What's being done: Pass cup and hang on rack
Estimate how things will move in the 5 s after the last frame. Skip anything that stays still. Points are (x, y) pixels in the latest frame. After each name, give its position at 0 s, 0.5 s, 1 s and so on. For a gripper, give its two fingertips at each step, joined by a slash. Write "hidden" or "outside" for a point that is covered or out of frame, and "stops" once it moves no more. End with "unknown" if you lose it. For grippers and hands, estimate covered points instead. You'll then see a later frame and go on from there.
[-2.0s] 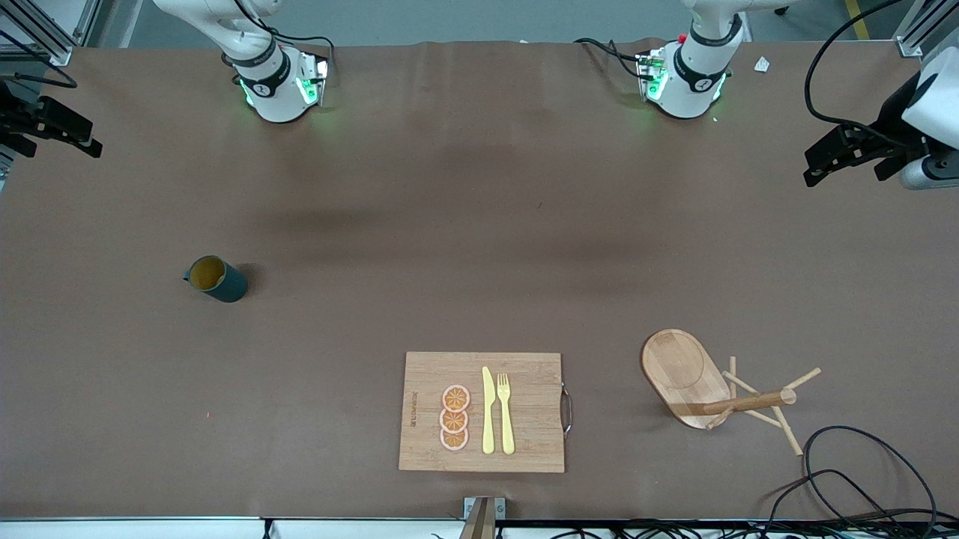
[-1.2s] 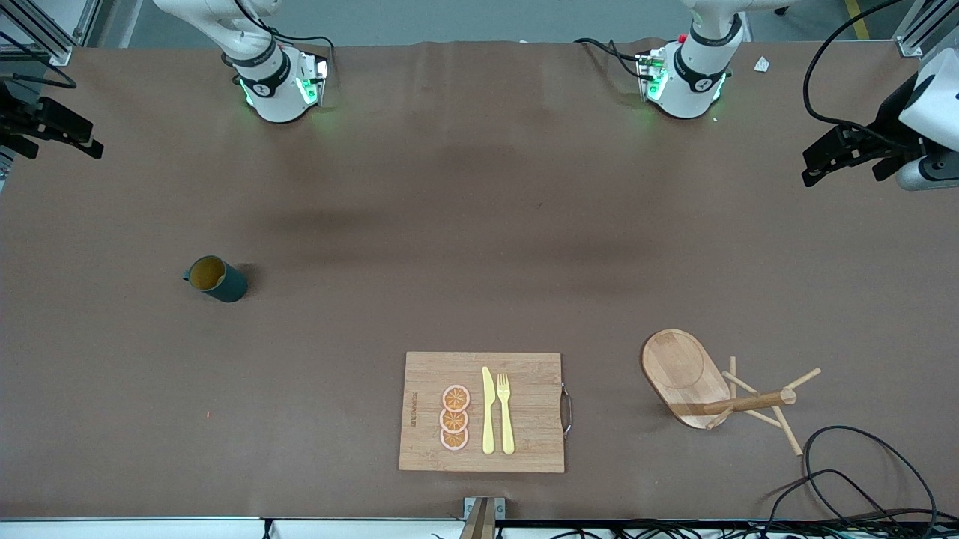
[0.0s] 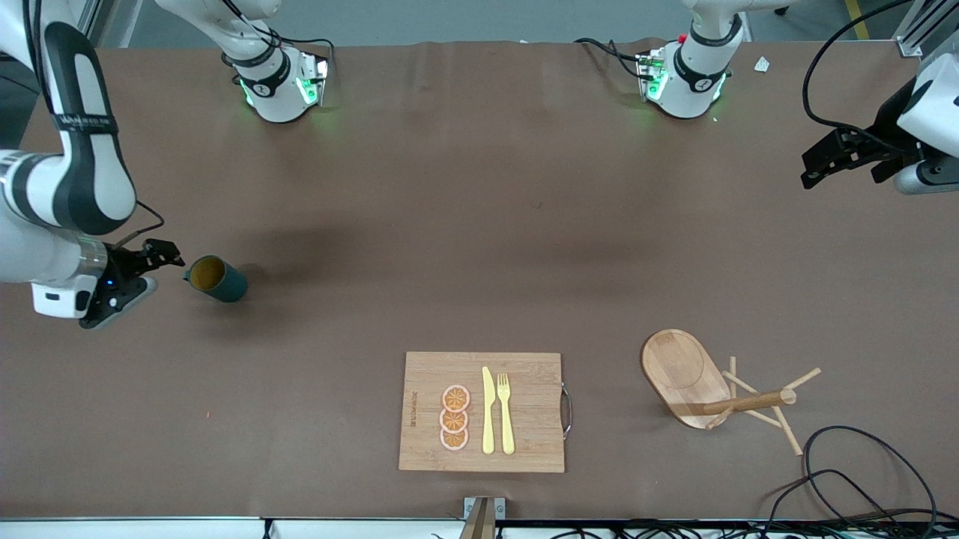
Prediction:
dark teal mug: (217, 279) (217, 279) (219, 279) (234, 273) (321, 253) (413, 232) (479, 229) (489, 241) stops
robot's left gripper: (807, 184)/(871, 178) (807, 184)/(871, 178) (807, 184)/(871, 178) (807, 184)/(871, 178) (808, 184)/(872, 178) (808, 184)/(872, 178) (808, 185)/(872, 179) (807, 187)/(870, 181) (804, 191)/(867, 185) (796, 196)/(858, 191) (753, 199)/(812, 190)
robot's right gripper: (142, 288)/(178, 262) (169, 302)/(202, 274) (194, 299)/(211, 283) (218, 285)/(219, 284) (300, 263)/(301, 262) (409, 227)/(411, 227) (461, 232)/(463, 231) (473, 246)/(476, 246) (457, 249)/(488, 247) (442, 237)/(483, 236) (326, 256)/(374, 254)

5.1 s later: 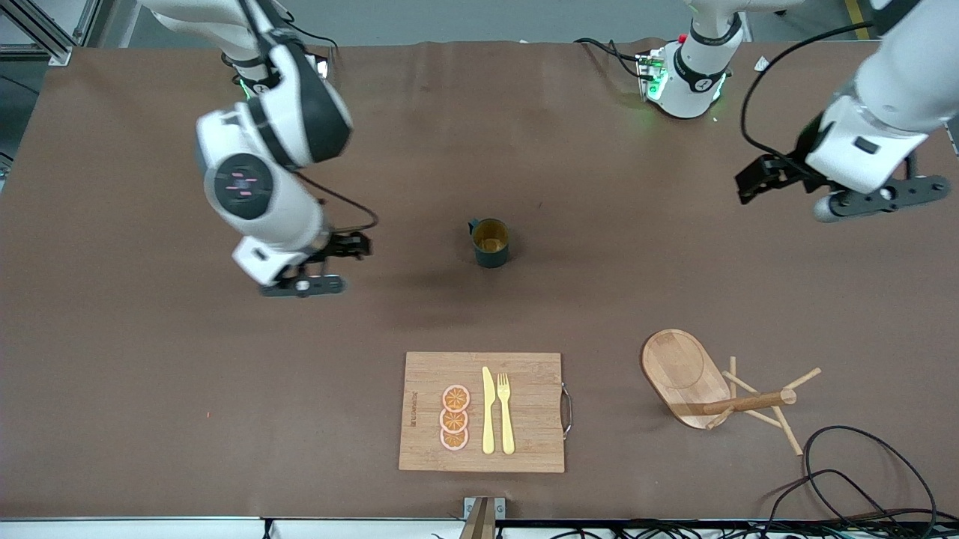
robot's left gripper: (743, 198)/(803, 188) (654, 191)/(709, 175) (570, 185)/(620, 163) (509, 201)/(550, 174) (478, 214)/(511, 185) (464, 217)/(493, 189) (456, 226)/(484, 200) (457, 228)/(483, 204) (461, 233)/(484, 212) (467, 234)/(484, 217) (470, 232)/(482, 220)
robot's right gripper: (309, 257)/(357, 254) (158, 247)/(212, 245) (77, 236)/(133, 235) (44, 237)/(103, 237) (58, 229)/(116, 228) (56, 210)/(114, 208) (32, 174)/(94, 173) (27, 162)/(89, 160) (19, 155)/(83, 153) stops

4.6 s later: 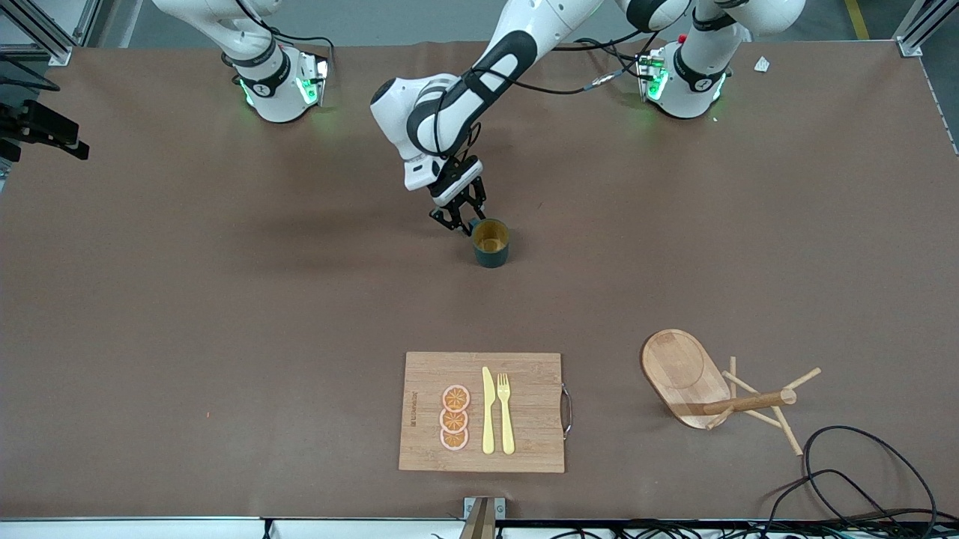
dark teal mug: (490, 243) (490, 243) (490, 243) (491, 244) (492, 247) (498, 250) (526, 257) (580, 277) (635, 305) (689, 333) (712, 354)
robot's left gripper: (468, 233)/(483, 219) (471, 232)/(481, 223) (472, 232)/(478, 226) (470, 232)/(477, 227) (469, 234)/(476, 229) (473, 237)/(479, 230) (497, 239)/(504, 231) (556, 254)/(562, 244) (626, 279)/(628, 268) (696, 311)/(693, 298) (732, 345)/(728, 331)

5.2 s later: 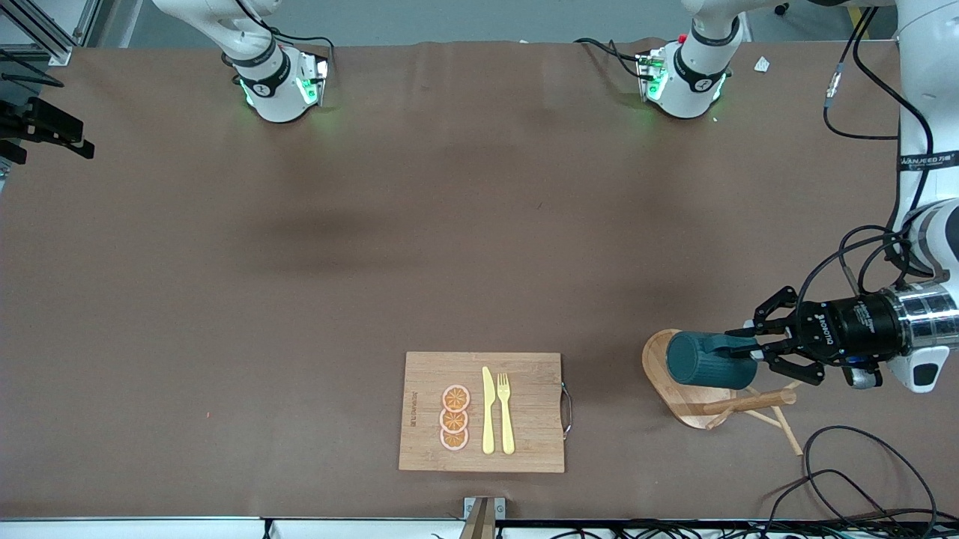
dark teal mug: (712, 359) (708, 362) (705, 365) (701, 368) (706, 362) (716, 363) (724, 367) (729, 370) (733, 372) stops
robot's left gripper: (732, 352)/(728, 338) (722, 360)/(719, 347) (719, 364)/(716, 351) (722, 362)/(718, 349) (727, 352)/(724, 340) (734, 354)/(731, 342) (744, 358)/(741, 346) (747, 361)/(743, 350) (750, 363)/(747, 351) (754, 364)/(750, 353) (756, 370)/(749, 348)

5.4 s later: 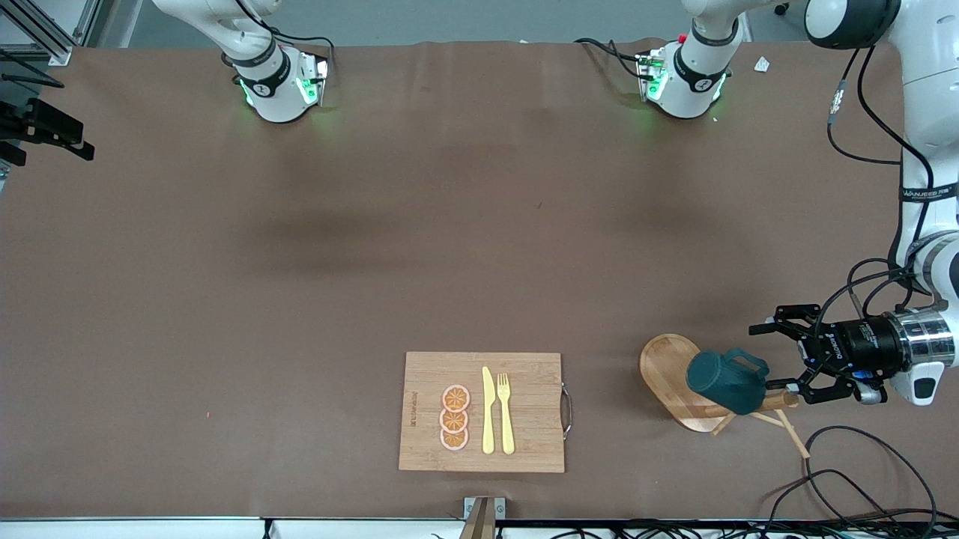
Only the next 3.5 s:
robot's left gripper: (767, 383)/(751, 334) (775, 379)/(759, 328) (751, 337)/(756, 298) (714, 297)/(748, 271) (714, 271)/(767, 257) (774, 232)/(836, 221) (785, 190)/(849, 184) (788, 171)/(852, 166)

